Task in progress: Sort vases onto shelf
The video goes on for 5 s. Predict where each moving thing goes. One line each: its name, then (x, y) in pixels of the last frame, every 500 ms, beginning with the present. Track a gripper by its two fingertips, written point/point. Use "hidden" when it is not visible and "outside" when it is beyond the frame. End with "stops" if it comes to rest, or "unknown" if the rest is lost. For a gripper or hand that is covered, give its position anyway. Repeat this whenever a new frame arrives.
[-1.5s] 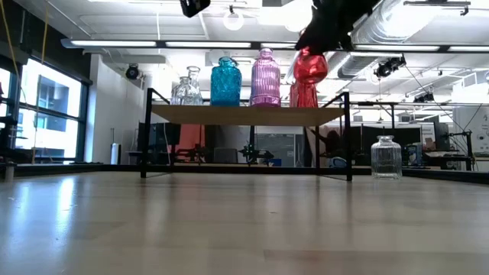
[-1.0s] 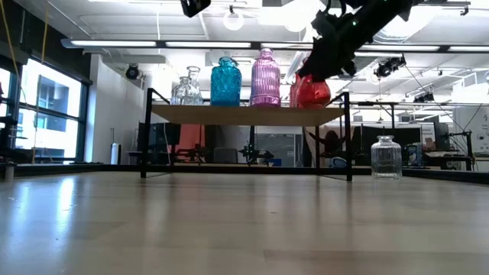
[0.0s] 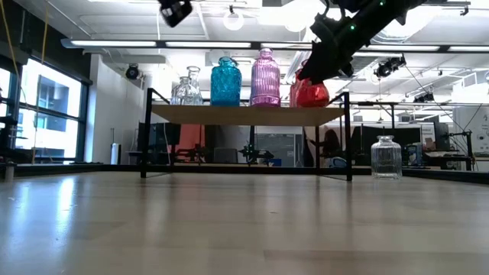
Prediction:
robot's left gripper: outside outside stops
robot's right gripper: (300, 79)/(305, 83) (300, 79)/(305, 83) (297, 76)/(304, 82) (297, 72)/(304, 78) (304, 41)/(311, 50) (346, 47)/(357, 55) (380, 95)/(396, 99) (383, 125)/(399, 126) (383, 135)/(395, 136) (386, 141)/(397, 142) (390, 141)/(392, 141)

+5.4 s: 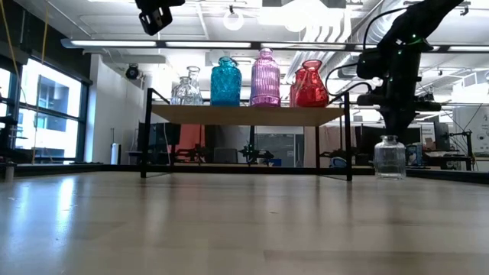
wide clear ribbed glass vase: (390, 158) (410, 149) (414, 121) (385, 90) (320, 59) (288, 54) (262, 83) (258, 124) (261, 147) stops
robot's left gripper: (184, 0)/outside (184, 0)/outside (184, 0)/outside (184, 0)/outside (184, 0)/outside (184, 0)/outside (181, 3)/outside (155, 7)/outside (152, 5)/outside (153, 5)/outside (149, 9)/outside
robot's right gripper: (393, 141)/(393, 141) (410, 131)/(410, 131) (420, 102)/(420, 102) (398, 74)/(398, 74) (340, 45)/(340, 45) (301, 30)/(301, 30) (271, 54)/(271, 54) (264, 93)/(264, 93) (266, 115)/(266, 115) (265, 114)/(266, 115) (268, 119)/(268, 120)

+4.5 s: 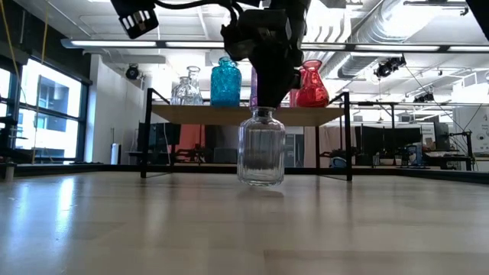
robot's left gripper: (153, 5)/outside (149, 9)/outside (149, 9)/outside (149, 9)/outside (155, 16)/(151, 5) (168, 21)/(164, 11) (175, 18)/(172, 7) (191, 2)/outside (208, 6)/outside (217, 27)/(215, 14) (238, 47)/(237, 36)
robot's right gripper: (265, 114)/(266, 115) (268, 119)/(268, 120) (269, 118)/(271, 121) (272, 85)/(275, 90) (305, 15)/(307, 21) outside (387, 2)/(386, 10) (397, 43)/(393, 53) (403, 55)/(398, 65) (405, 72)/(401, 81) (409, 87)/(405, 95)

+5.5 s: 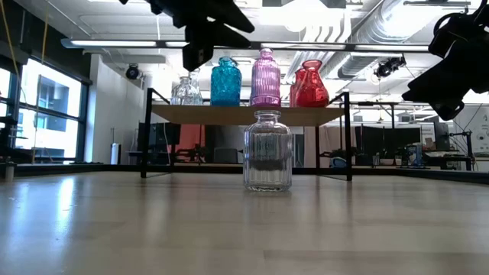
robot's left gripper: (252, 43)/(255, 32) (258, 34)/(260, 23) (256, 43)/(261, 21) (260, 91)/(270, 66) (271, 108)/(282, 89) (274, 116)/(285, 100) (271, 113)/(282, 100) (274, 106)/(286, 95) (269, 116)/(281, 106) (274, 123)/(284, 116) (272, 123)/(280, 118)

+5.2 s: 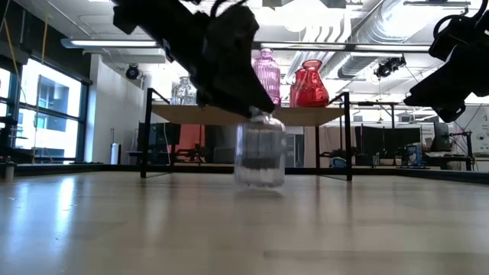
wide clear ribbed glass vase: (261, 148) (222, 100) (179, 60) (172, 64) (179, 77) (181, 81) stops
robot's left gripper: (267, 117)/(275, 111) (231, 68)/(236, 58) (182, 33)/(187, 24) (176, 44)/(183, 39) (181, 58)/(188, 54) (182, 64)/(190, 61) (183, 63)/(191, 60) (184, 66)/(193, 62) (183, 67)/(193, 63) (182, 67)/(192, 63) (185, 64)/(195, 60)

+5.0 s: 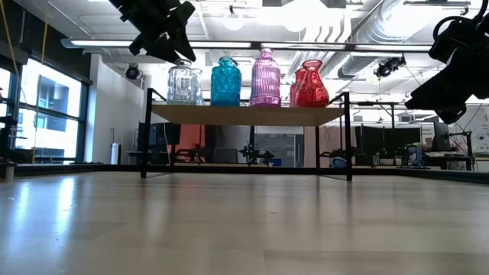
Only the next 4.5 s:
robot's left gripper: (185, 64)/(195, 60) (181, 55)/(191, 50) (162, 18)/(167, 8) (140, 47)/(148, 41) (158, 71)/(165, 69) (165, 85)/(169, 84) (171, 96)/(175, 96) (167, 85)/(171, 83) (147, 58)/(151, 52) (138, 62)/(141, 53)

